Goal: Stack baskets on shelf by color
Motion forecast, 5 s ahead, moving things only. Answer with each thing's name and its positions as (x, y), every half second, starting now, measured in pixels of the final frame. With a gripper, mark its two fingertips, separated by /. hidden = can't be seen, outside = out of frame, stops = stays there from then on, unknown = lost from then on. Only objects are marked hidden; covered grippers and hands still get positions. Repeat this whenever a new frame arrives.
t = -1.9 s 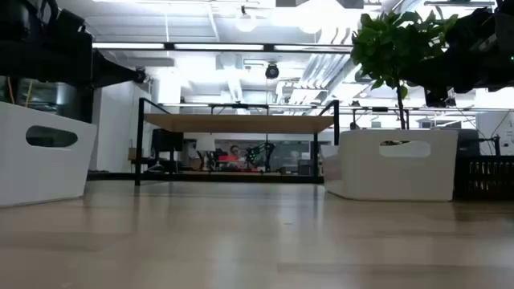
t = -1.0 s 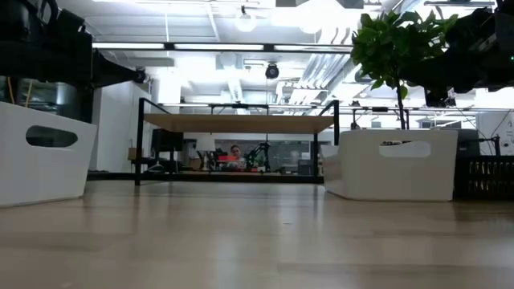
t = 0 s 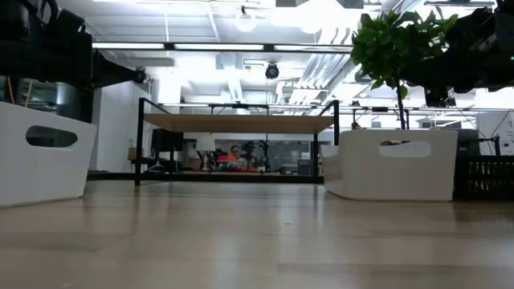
robot's left gripper: (138, 76)/(138, 76) (138, 76)/(138, 76) (138, 76)/(138, 76) (138, 76)/(138, 76) (138, 76)/(138, 76) (137, 66)/(137, 66) (138, 41)/(134, 33) (113, 91)/(94, 76) (73, 136)/(39, 136) (56, 169)/(16, 175) (47, 178)/(25, 182)

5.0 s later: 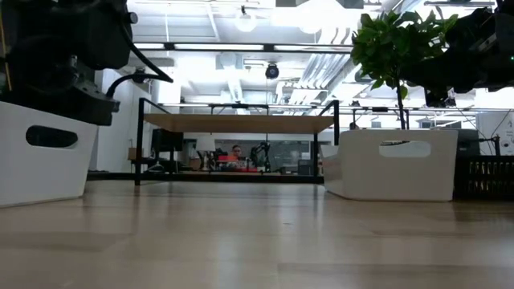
white plastic basket: (42, 154) (64, 144) (229, 41) (312, 11) (340, 29) (368, 47) (379, 60) (378, 68) (378, 77) (374, 80) (370, 82)
robot's left gripper: (47, 178)/(25, 182) (107, 129)/(107, 129) (248, 14)/(248, 14) (323, 70)/(323, 70) (320, 107)/(320, 107) (332, 88)/(332, 88) (357, 97)/(357, 97) (360, 112)/(360, 112) (340, 112)/(340, 112) (327, 80)/(327, 80) (323, 75)/(323, 75)

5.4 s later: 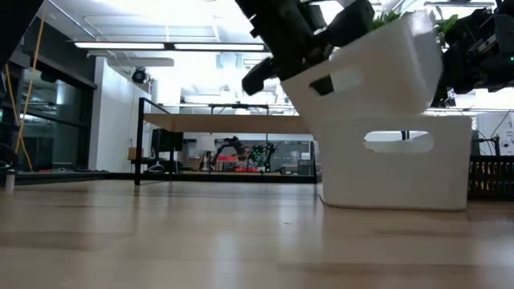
white plastic basket: (366, 83) (373, 99) (375, 105) stops
robot's left gripper: (331, 102)/(331, 102) (331, 113)/(334, 113) (329, 109)/(343, 105) (313, 48)/(330, 38) (266, 8)/outside (202, 19)/(199, 6) (188, 14)/outside (184, 23)/(174, 9) stops
robot's right gripper: (398, 75)/(398, 75) (398, 75)/(398, 75) (398, 75)/(398, 75) (398, 77)/(398, 77) (398, 78)/(398, 78) (397, 79)/(397, 79) (399, 37)/(399, 37) (400, 8)/(398, 12) outside/(377, 4) outside/(395, 22) (445, 60)/(412, 71)

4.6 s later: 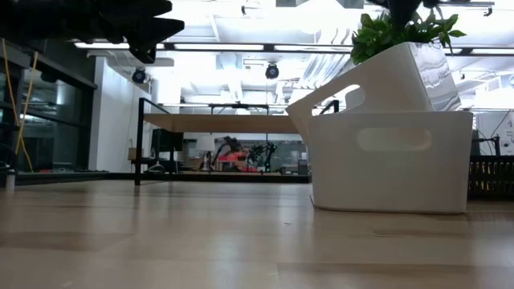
white plastic basket: (377, 108) (377, 108) (400, 93) (351, 50) (331, 28) (351, 33) (366, 59) (361, 78) (369, 77) (367, 81) (357, 85)
white plastic basket: (390, 162) (390, 162) (390, 162) (390, 162) (390, 162) (390, 162) (390, 162) (390, 162) (390, 162) (386, 162) (377, 162)
robot's left gripper: (184, 25)/(173, 10) (184, 27)/(173, 12) (184, 27)/(173, 12) (184, 27)/(173, 12) (183, 26)/(171, 11) (182, 24)/(170, 11) (183, 28)/(173, 16) (182, 32)/(172, 20) stops
robot's right gripper: (429, 16)/(402, 35) (445, 63)/(412, 74) (427, 67)/(424, 68) (369, 1)/(369, 1) (389, 5)/(389, 5) (423, 22)/(423, 22) (408, 75)/(408, 75) (417, 81)/(417, 81) (423, 78)/(423, 78) (410, 102)/(410, 102) (418, 96)/(418, 96)

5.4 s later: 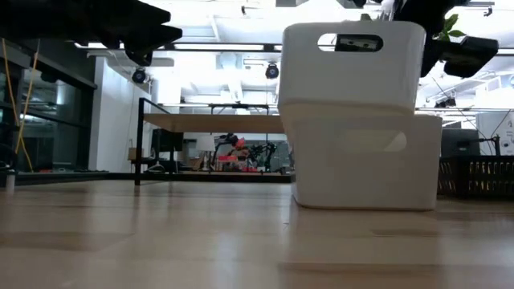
white plastic basket: (351, 85) (321, 80) (311, 83) (314, 81) (321, 85) (331, 92) (335, 96) stops
white plastic basket: (365, 162) (362, 162) (347, 163) stops
robot's right gripper: (397, 101)/(397, 101) (382, 95)/(382, 95) (364, 97)/(364, 97) (363, 99)/(363, 99) (376, 99)/(376, 99) (379, 88)/(366, 85) (370, 43)/(355, 43) outside outside outside/(332, 24) (347, 24)/(335, 55)

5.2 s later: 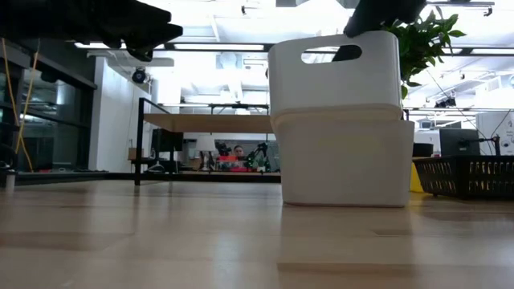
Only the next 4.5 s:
white plastic basket: (335, 96) (335, 96) (348, 104) (341, 79) (334, 53) (336, 68) (340, 94) (343, 117) (343, 125) (344, 142)
robot's right gripper: (348, 35)/(337, 63) (357, 60)/(346, 84) (361, 67)/(352, 84) (355, 51)/(355, 52) (349, 6)/(349, 6) (355, 2)/(355, 2) (344, 57)/(344, 57) (344, 89)/(344, 89) (343, 94)/(340, 95) (371, 53)/(359, 69)

